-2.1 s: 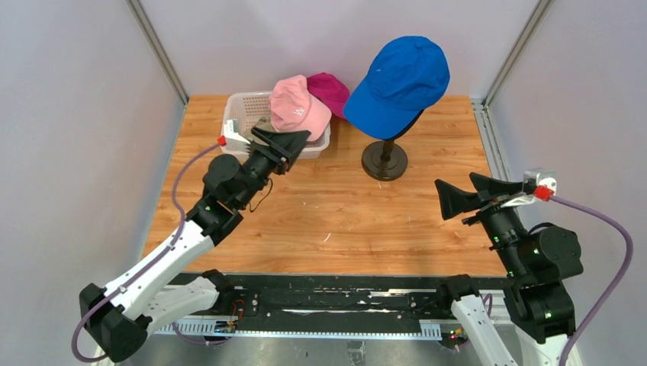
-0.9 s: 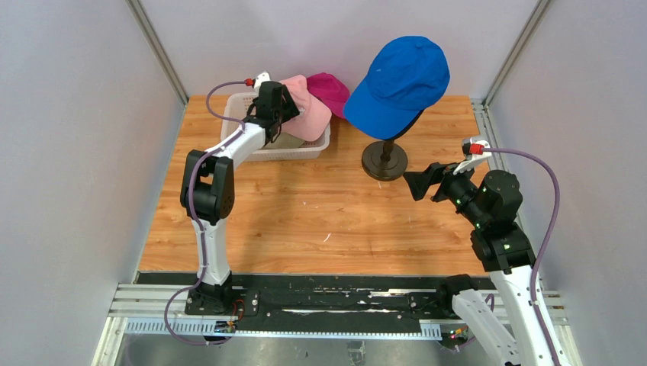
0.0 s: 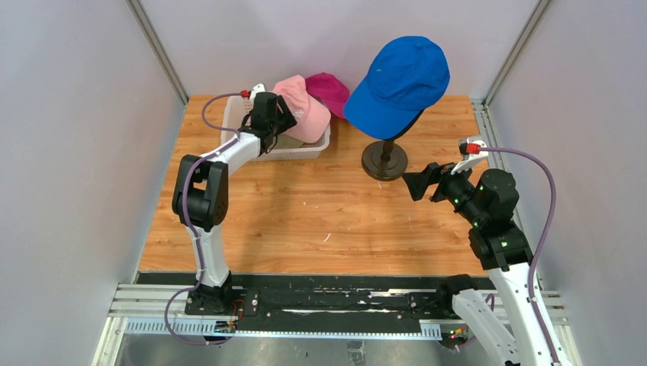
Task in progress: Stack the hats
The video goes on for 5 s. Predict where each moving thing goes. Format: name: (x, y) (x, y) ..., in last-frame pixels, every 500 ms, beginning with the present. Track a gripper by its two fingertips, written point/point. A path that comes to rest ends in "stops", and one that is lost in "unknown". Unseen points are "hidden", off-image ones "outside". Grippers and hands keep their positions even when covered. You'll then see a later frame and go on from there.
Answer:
light pink baseball cap: (301, 109) (302, 110) (283, 96) (271, 83) (284, 82) (295, 73) (306, 69) (316, 73) (320, 76) (317, 78) (313, 80)
robot's left gripper: (276, 125)/(292, 117) (287, 115)/(287, 115) (267, 84)/(267, 84) (255, 74)/(255, 74) (268, 66)/(268, 66) (286, 57)/(286, 57) (292, 52)/(292, 52) (301, 53)/(301, 53) (305, 58)/(305, 58) stops
robot's right gripper: (404, 173)/(431, 167) (404, 173)/(431, 168) (403, 174)/(429, 167) (403, 173)/(427, 159) (397, 154)/(421, 134) (352, 120)/(382, 94) (325, 147)/(348, 117) (312, 141)/(328, 118) (308, 131)/(320, 115) (305, 122)/(306, 121) (301, 120)/(301, 120)

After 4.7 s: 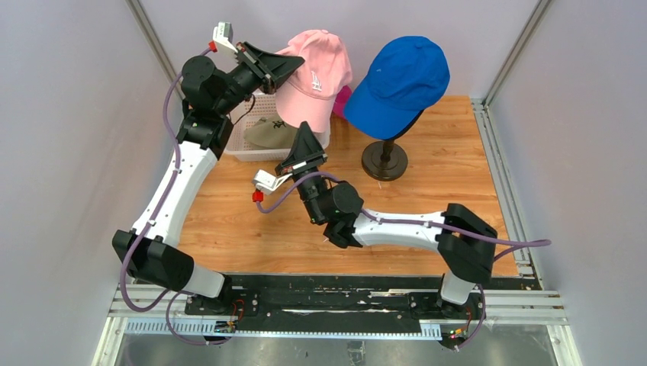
light pink baseball cap: (312, 79) (313, 81) (314, 84) (313, 90) (308, 81) (307, 68) (322, 32) (369, 18) (425, 12) (443, 14) (444, 21)
robot's left gripper: (303, 59)/(303, 59) (301, 61)/(301, 61) (300, 62)/(300, 62) (298, 68)/(298, 68) (290, 64)/(289, 63) (266, 61)/(267, 52) (243, 68)/(248, 59) (243, 70)/(249, 61) (249, 78)/(255, 69) (251, 82)/(258, 73) (253, 84)/(259, 75)
robot's right gripper: (300, 123)/(300, 123) (299, 118)/(299, 117) (297, 117)/(297, 117) (301, 110)/(304, 108) (302, 109)/(302, 109) (300, 92)/(300, 91) (307, 51)/(307, 51) (357, 21)/(358, 20) (414, 12)/(414, 11) (423, 17)/(424, 16) (422, 26)/(422, 25)

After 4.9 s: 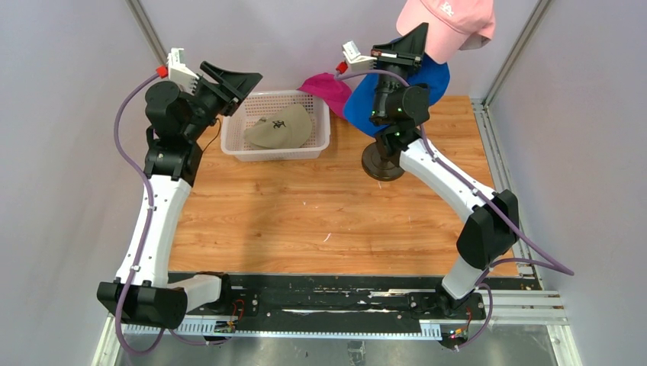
light pink baseball cap: (447, 19) (428, 29) (417, 42) (412, 51) (418, 55) (432, 59) (418, 61) (408, 64) (408, 69) (406, 73) (403, 75)
robot's left gripper: (253, 83)/(258, 74) (253, 86)/(259, 76) (253, 90)/(259, 81) (256, 92)/(261, 83) (257, 93)/(262, 84) (257, 93)/(262, 84) (258, 99)/(263, 90) stops
robot's right gripper: (424, 24)/(424, 23) (404, 39)/(404, 39) (395, 56)/(395, 56) (388, 69)/(389, 69) (400, 73)/(400, 72) (415, 74)/(416, 74) (393, 78)/(393, 77) (382, 82)/(383, 81) (383, 88)/(383, 87) (378, 93)/(378, 92) (376, 95)/(375, 94)

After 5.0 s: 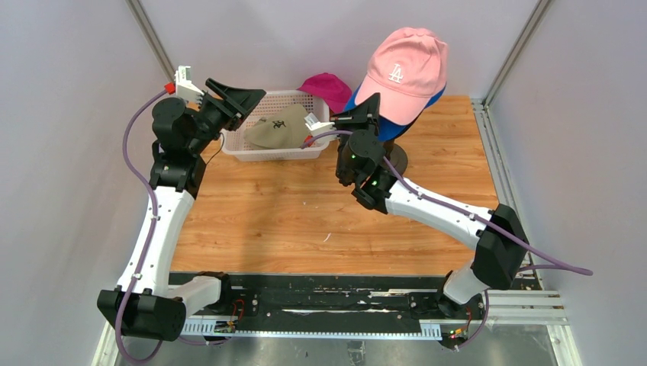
robot's left gripper: (258, 99)/(263, 91) (258, 100)/(263, 91) (258, 100)/(263, 91) (258, 100)/(263, 91) (258, 101)/(263, 92) (258, 102)/(263, 93) (258, 102)/(263, 93) (256, 102)/(261, 93) (252, 95)/(260, 86) (291, 113)/(302, 103) (299, 99)/(313, 92)
robot's right gripper: (375, 95)/(375, 94) (377, 98)/(376, 95) (376, 98)/(376, 95) (375, 98)/(375, 97) (373, 103)/(373, 102) (371, 110)/(371, 106) (362, 114)/(362, 109) (339, 145)/(340, 140) (385, 118)/(406, 110) (411, 103)/(440, 94) (414, 103)/(442, 95)

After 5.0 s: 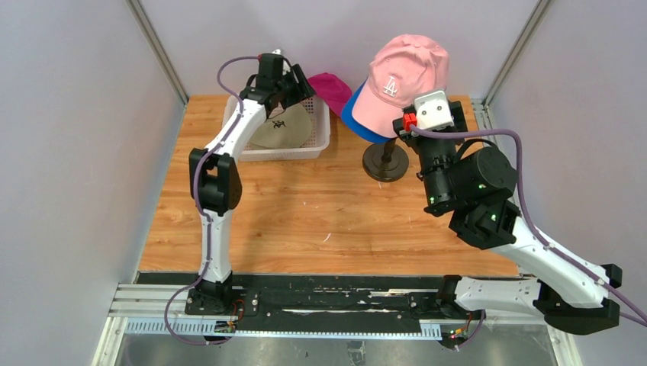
magenta baseball cap: (327, 93) (327, 93) (327, 93) (327, 93) (327, 92) (327, 90) (316, 74) (315, 47) (300, 30) (291, 59) (295, 73)
robot's left gripper: (300, 100)/(314, 93) (309, 98)/(322, 89) (312, 98)/(322, 88) (315, 98)/(324, 88) (317, 92)/(321, 86) (319, 84)/(319, 84) (319, 55)/(319, 55) (312, 34)/(312, 34) (291, 10)/(291, 10) (274, 40)/(274, 40) (272, 46)/(272, 46)
robot's right gripper: (413, 104)/(442, 95) (415, 109)/(443, 100) (418, 112)/(446, 103) (422, 115)/(450, 107) (420, 118)/(448, 109) (419, 120)/(446, 111) (428, 122)/(455, 114) (425, 123)/(452, 115) (417, 122)/(443, 113) (402, 112)/(427, 99) (369, 123)/(391, 106)

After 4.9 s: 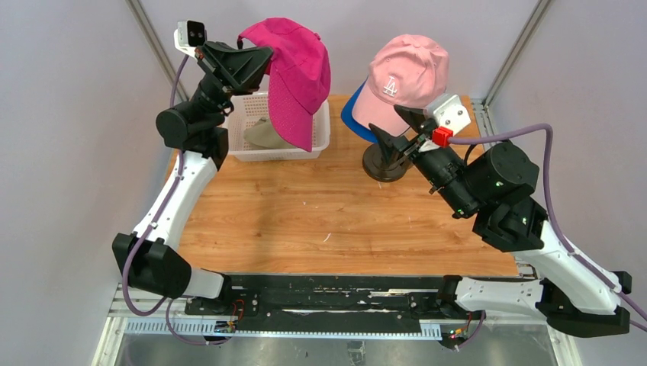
magenta baseball cap: (295, 74) (292, 70) (296, 67) (302, 62) (295, 62) (281, 56) (292, 59) (297, 68) (306, 75) (312, 78) (317, 23)
robot's left gripper: (272, 46)/(272, 46) (274, 46)/(274, 46) (280, 42)/(280, 42) (288, 40)/(288, 40) (290, 41)/(290, 41) (284, 46)/(284, 46) (289, 50)/(285, 48) (295, 77)/(290, 71) (295, 91)/(295, 87) (294, 87)/(294, 87) (295, 28)/(295, 28)
robot's right gripper: (371, 122)/(393, 106) (344, 141)/(363, 121) (318, 154)/(334, 134) (306, 150)/(321, 131) (298, 143)/(311, 128) (300, 121)/(304, 118) (320, 113)/(321, 112) (309, 109)/(310, 109) (309, 114)/(310, 114) (308, 118)/(312, 116) (365, 116)/(390, 112)

